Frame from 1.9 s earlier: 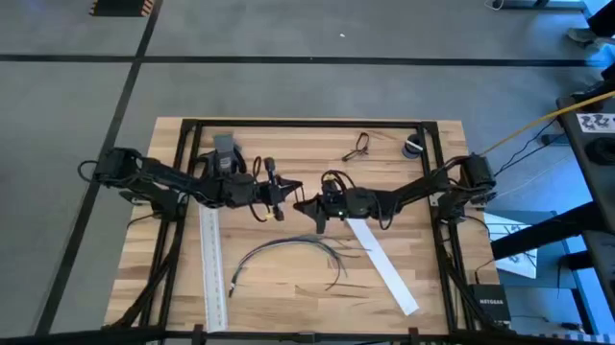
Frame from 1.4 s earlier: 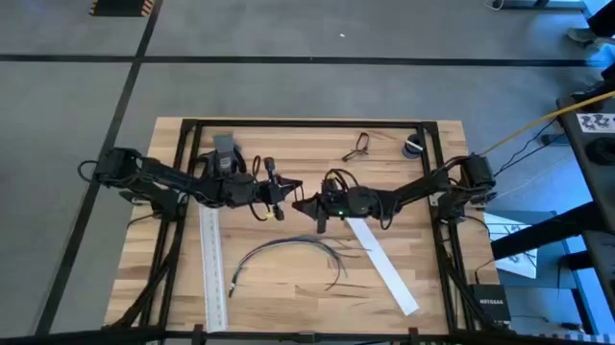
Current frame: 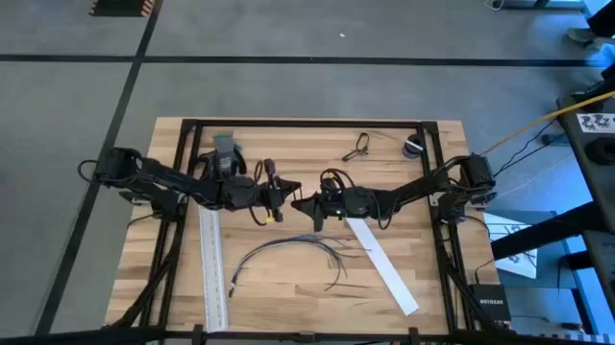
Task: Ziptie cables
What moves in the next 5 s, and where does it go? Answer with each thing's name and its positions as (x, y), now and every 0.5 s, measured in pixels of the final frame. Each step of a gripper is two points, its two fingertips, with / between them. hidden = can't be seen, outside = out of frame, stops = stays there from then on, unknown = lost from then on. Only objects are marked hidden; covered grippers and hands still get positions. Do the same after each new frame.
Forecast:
right gripper: (291, 202)/(291, 205) (291, 203)/(291, 206) (291, 203)/(291, 206) (292, 199)/(292, 202) (293, 196)/(293, 199) (293, 195)/(293, 198) (300, 192)/(299, 199) (310, 183)/(307, 191) (307, 187)/(305, 196) (299, 198)/(300, 209) (298, 200)/(299, 207)

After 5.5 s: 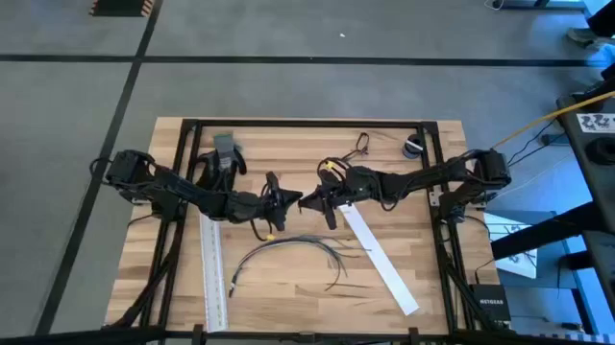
black zip tie: (300, 204) (299, 209) (299, 211) (300, 211) (300, 211) (300, 210) (301, 205) (303, 200) (301, 197) (295, 195) (265, 208)
left gripper: (303, 193)/(303, 196) (303, 201)/(303, 203) (305, 204)/(305, 207) (305, 203)/(305, 206) (304, 203)/(304, 206) (304, 204)/(304, 207) (305, 209)/(305, 212) (304, 212)/(304, 214) (303, 210)/(303, 212) (298, 208)/(298, 211) (270, 220)/(270, 223)
right gripper: (298, 202)/(298, 205) (303, 187)/(303, 190) (305, 190)/(306, 195) (298, 200)/(300, 207) (292, 202)/(295, 207) (295, 196)/(295, 199) (299, 181)/(300, 184) (304, 168)/(305, 171) (310, 187)/(310, 194) (314, 211)/(313, 224) (295, 221)/(294, 236)

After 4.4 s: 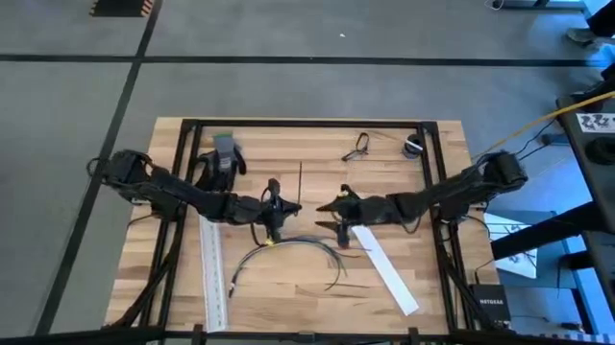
black zip tie: (299, 194) (269, 206) (256, 210) (247, 213) stops
bundle of grey cables: (294, 253) (294, 253) (294, 253) (294, 253) (294, 253) (294, 253) (295, 253) (297, 252) (299, 251) (302, 249) (306, 248)
left gripper: (302, 206)/(302, 209) (274, 219)/(274, 222) (260, 222)/(260, 225) (251, 224)/(251, 227) stops
right gripper: (316, 210)/(315, 222) (297, 220)/(296, 234) (273, 229)/(273, 243) (252, 237)/(254, 252) (249, 243)/(251, 262) (250, 246)/(252, 265) (254, 246)/(254, 263) (260, 246)/(260, 256) (267, 245)/(267, 250) (274, 241)/(274, 245) (280, 236)/(280, 240)

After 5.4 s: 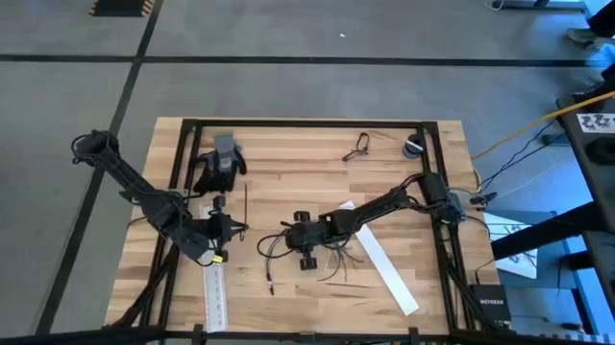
black zip tie: (245, 215) (246, 213) (245, 213) (245, 213) (245, 213) (245, 213) (245, 213) (245, 213) (245, 213) (253, 213) (262, 210)
bundle of grey cables: (308, 246) (307, 246) (307, 246) (307, 246) (307, 246) (306, 246) (305, 247) (305, 247) (311, 243) (320, 232) (321, 232)
left gripper: (249, 225)/(249, 228) (250, 223)/(250, 226) (250, 223)/(250, 226) (250, 223)/(250, 226) (250, 223)/(250, 226) (250, 223)/(250, 226) (250, 223)/(250, 226) (250, 223)/(250, 226) (250, 223)/(250, 226) (258, 225)/(258, 228) (266, 221)/(266, 224)
right gripper: (284, 233)/(284, 237) (283, 233)/(283, 237) (283, 233)/(283, 237) (283, 233)/(283, 237) (281, 233)/(281, 238) (269, 240)/(271, 253) (262, 252)/(266, 266) (258, 266)/(263, 275) (264, 266)/(267, 271) (272, 230)/(273, 233) (272, 224)/(272, 227)

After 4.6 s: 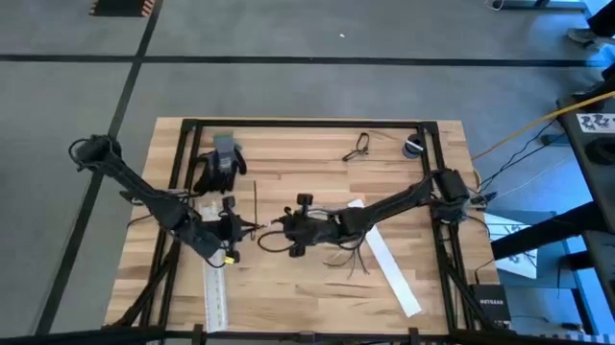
black zip tie: (255, 213) (264, 209) (273, 205) stops
bundle of grey cables: (322, 230) (320, 232) (319, 234) (322, 234) (322, 235) (319, 236) (318, 238) (317, 239) (314, 240) (311, 240) (307, 240)
left gripper: (259, 225)/(259, 228) (268, 220)/(268, 223) (276, 216)/(276, 219) stops
right gripper: (274, 221)/(274, 224) (271, 225)/(271, 227) (268, 228)/(268, 231) (275, 230)/(275, 233) (274, 234)/(274, 237) (265, 235)/(265, 238) (261, 237)/(261, 240) (258, 241)/(258, 244) (258, 252)/(258, 255) (260, 263)/(260, 266) (262, 270)/(261, 275)

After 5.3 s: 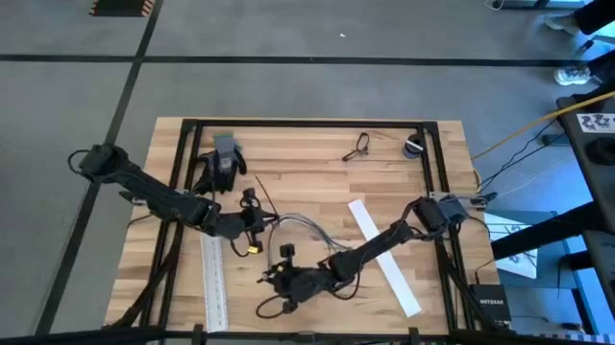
black zip tie: (272, 204) (273, 206) (273, 209) (272, 210) (272, 211) (273, 213) (273, 217) (271, 225) stops
left gripper: (280, 216)/(280, 218) (279, 218)/(279, 220) (279, 221)/(279, 224) (278, 223)/(278, 226) (278, 224)/(278, 227) (278, 225)/(278, 229) (277, 229)/(277, 233) (276, 241)/(276, 244) stops
right gripper: (262, 273)/(259, 282) (286, 263)/(288, 274) (295, 235)/(296, 247) (284, 218)/(286, 231) (274, 216)/(277, 227) (273, 219)/(276, 226) (273, 216)/(276, 219) (280, 199)/(281, 203) (284, 224)/(287, 233) (272, 237)/(274, 243) (270, 239)/(272, 241)

